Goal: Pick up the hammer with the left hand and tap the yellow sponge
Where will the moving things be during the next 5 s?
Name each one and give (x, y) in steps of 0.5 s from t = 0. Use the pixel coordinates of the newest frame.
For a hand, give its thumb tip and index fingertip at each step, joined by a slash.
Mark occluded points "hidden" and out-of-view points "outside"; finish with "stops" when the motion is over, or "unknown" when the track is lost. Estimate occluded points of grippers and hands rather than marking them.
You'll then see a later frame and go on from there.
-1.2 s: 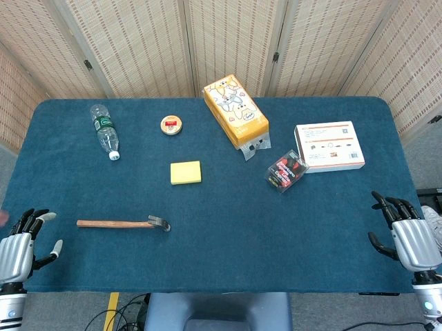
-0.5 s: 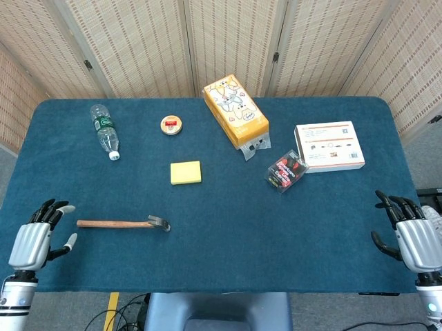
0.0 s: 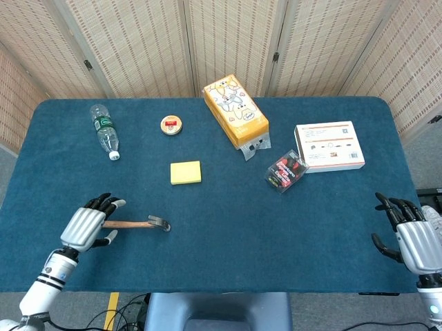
wooden-handled claw hammer: (127, 223) (127, 223) (127, 223) (127, 223) (127, 223) (127, 223) (126, 222) (125, 220) (131, 215) (139, 197) (142, 174)
left hand: (116, 231)/(125, 202) (131, 234)/(141, 207) (134, 235)/(142, 213) (134, 235)/(141, 217) (133, 230)/(141, 219) (133, 229)/(139, 219) (131, 226)/(135, 216) (134, 224)/(137, 213) (141, 219)/(145, 209) (148, 201)/(153, 192) (152, 177)/(156, 169)

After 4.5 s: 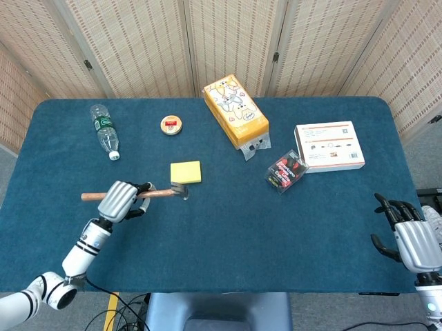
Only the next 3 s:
wooden-handled claw hammer: (139, 194) (142, 173) (143, 167) (143, 168) (142, 174) (140, 189) (139, 203)
left hand: (148, 199)/(153, 190) (152, 176)/(157, 168) (153, 171)/(157, 162) (154, 172)/(158, 163) (152, 177)/(156, 169) (144, 192)/(149, 171) (139, 208)/(146, 172)

